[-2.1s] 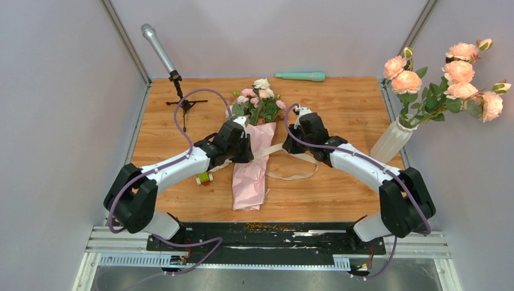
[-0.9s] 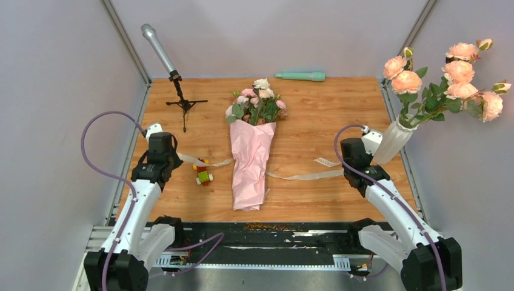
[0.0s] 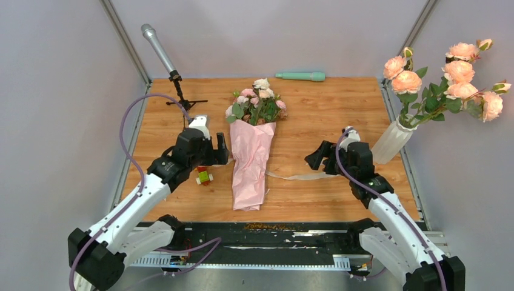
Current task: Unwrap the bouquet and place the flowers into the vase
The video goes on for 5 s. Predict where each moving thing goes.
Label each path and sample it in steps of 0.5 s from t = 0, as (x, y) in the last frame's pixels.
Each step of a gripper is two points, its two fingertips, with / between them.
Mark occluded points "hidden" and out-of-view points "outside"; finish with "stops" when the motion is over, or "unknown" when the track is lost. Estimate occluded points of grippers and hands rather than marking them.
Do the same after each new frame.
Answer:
pink and purple wrapping paper: (251, 163) (251, 163) (251, 161) (251, 159) (252, 158) (254, 158) (256, 158) (256, 159) (247, 162) (240, 165) (237, 165)
pale pink rose stem: (243, 122) (243, 122) (242, 121) (241, 120) (240, 119) (241, 119) (241, 119) (241, 119) (236, 118) (232, 119) (231, 119)
robot's left gripper: (207, 153)/(228, 152) (228, 184)/(244, 182) (231, 187)/(242, 186) (238, 186)/(240, 186) (241, 182)/(241, 182) (241, 182)/(241, 182) (241, 182)/(241, 182) (240, 180)/(241, 180) (211, 159)/(231, 156) (186, 155)/(207, 149) (188, 157)/(209, 153)
robot's right gripper: (305, 158)/(322, 161) (272, 188)/(284, 188) (261, 188)/(270, 188) (259, 182)/(260, 182) (252, 176)/(253, 175) (261, 167)/(277, 162) (277, 172)/(291, 173) (268, 167)/(277, 167) (252, 160)/(252, 160) (220, 173)/(221, 172) (223, 164)/(235, 155)

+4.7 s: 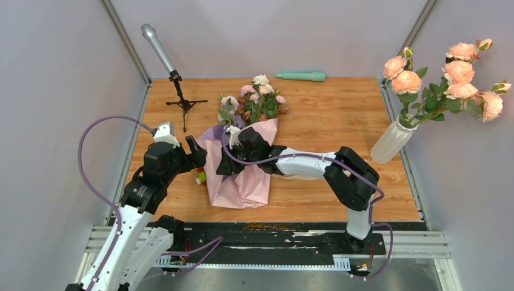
pink and purple wrapping paper: (239, 165) (237, 166) (233, 166) (232, 166) (232, 166) (231, 166) (236, 166) (246, 166) (247, 164) (247, 158) (247, 156)
robot's left gripper: (184, 156)/(205, 151) (193, 156)/(214, 153) (181, 160)/(204, 154) (170, 176)/(191, 166) (178, 171)/(187, 166) (182, 171)/(182, 171) (181, 172)/(181, 172) (180, 173)/(180, 173) (185, 171)/(185, 171) (188, 168)/(188, 168) (182, 173)/(182, 173)
robot's right gripper: (218, 171)/(221, 169) (230, 159)/(244, 149) (245, 163)/(261, 153) (232, 172)/(247, 162) (215, 175)/(230, 163) (228, 165)/(229, 164) (284, 159)/(285, 159) (320, 180)/(321, 180) (323, 173)/(323, 173) (325, 164)/(326, 164) (328, 166)/(329, 167)

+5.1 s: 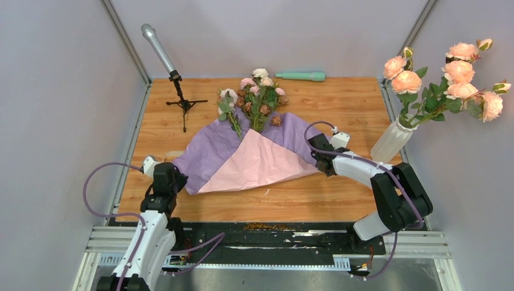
pink and purple wrapping paper: (247, 155) (247, 159) (247, 159) (247, 159) (247, 159) (248, 159) (248, 159) (252, 160) (253, 161) (254, 161) (256, 168)
robot's left gripper: (181, 175)/(181, 175) (169, 178)/(183, 162) (187, 145)/(207, 138) (231, 146)/(247, 145) (240, 145)/(251, 145) (242, 150)/(246, 150) (245, 154)/(245, 154) (249, 157)/(249, 157) (246, 168)/(246, 168) (244, 172)/(250, 177) (239, 152)/(252, 156)
robot's right gripper: (328, 167)/(329, 167) (324, 158)/(341, 165) (299, 153)/(321, 150) (281, 155)/(295, 148) (280, 153)/(294, 145) (280, 154)/(293, 146) (281, 153)/(294, 145) (281, 148)/(295, 142) (281, 144)/(295, 145) (284, 176)/(297, 177) (291, 196)/(305, 198)

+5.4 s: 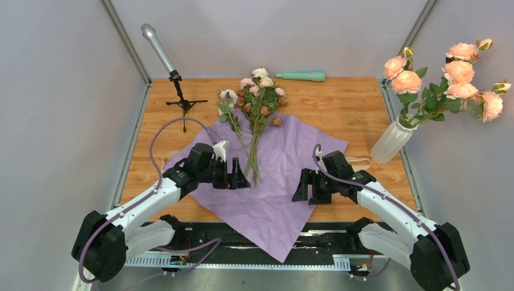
pale pink rose stem: (231, 114) (231, 114) (231, 114) (231, 114) (231, 114) (231, 114) (231, 114) (233, 113) (230, 111) (235, 94) (264, 101)
robot's left gripper: (235, 185)/(250, 185) (228, 200)/(244, 198) (225, 198)/(241, 195) (228, 157)/(244, 153) (236, 144)/(244, 139) (240, 146)/(245, 144) (245, 146)/(248, 145) (248, 148)/(249, 147) (244, 148)/(244, 148) (244, 134)/(244, 134) (263, 156)/(263, 156)
robot's right gripper: (292, 200)/(307, 203) (292, 195)/(309, 197) (299, 193)/(318, 197) (305, 169)/(324, 173) (307, 161)/(325, 165) (307, 162)/(325, 166) (307, 164)/(325, 168) (307, 165)/(325, 169) (307, 165)/(325, 169) (293, 160)/(312, 160) (274, 151)/(282, 141)

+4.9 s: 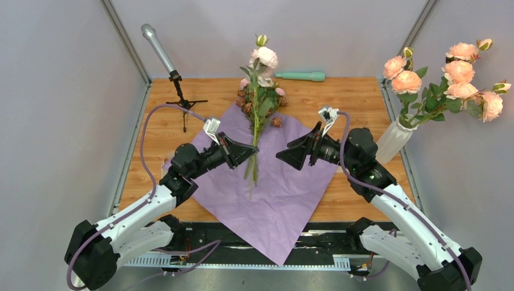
pale pink rose stem: (258, 96) (283, 116) (295, 111) (307, 105) (357, 76) (428, 43) (460, 38) (458, 42) (463, 44) (450, 51) (438, 66)
robot's left gripper: (258, 148)/(258, 148) (270, 169)/(270, 169) (270, 172)/(270, 172) (266, 165)/(272, 176) (198, 124)/(219, 128) (172, 127)/(197, 129) (168, 129)/(194, 130) stops
robot's right gripper: (277, 154)/(287, 144) (271, 145)/(276, 137) (274, 137)/(276, 135) (284, 133)/(285, 132) (355, 95)/(356, 95) (428, 60)/(430, 61) (464, 58)/(466, 59) (451, 67)/(453, 67) (459, 57)/(461, 57) (445, 72)/(446, 72) (431, 95)/(433, 96)

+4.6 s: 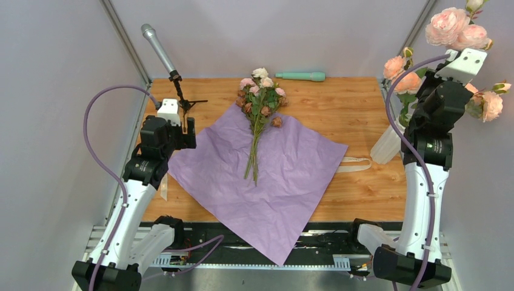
pale pink rose stem: (448, 52) (436, 68) (425, 81) (420, 90) (418, 94) stops
robot's left gripper: (168, 130)/(193, 131) (169, 130)/(194, 132) (170, 132)/(195, 134) (171, 132)/(196, 134) (171, 132)/(196, 134) (172, 132)/(197, 134) (175, 132)/(199, 135) (177, 133)/(202, 136) (203, 136)/(224, 139) (233, 143)/(249, 143) (251, 129)/(259, 128)
robot's right gripper: (444, 74)/(445, 75) (430, 97)/(432, 98) (423, 110)/(424, 110) (417, 118)/(419, 118) (413, 116)/(424, 122) (411, 113)/(432, 124) (413, 113)/(439, 129) (401, 109)/(427, 123) (331, 109)/(355, 107) (289, 130)/(307, 126) (292, 136)/(310, 133)

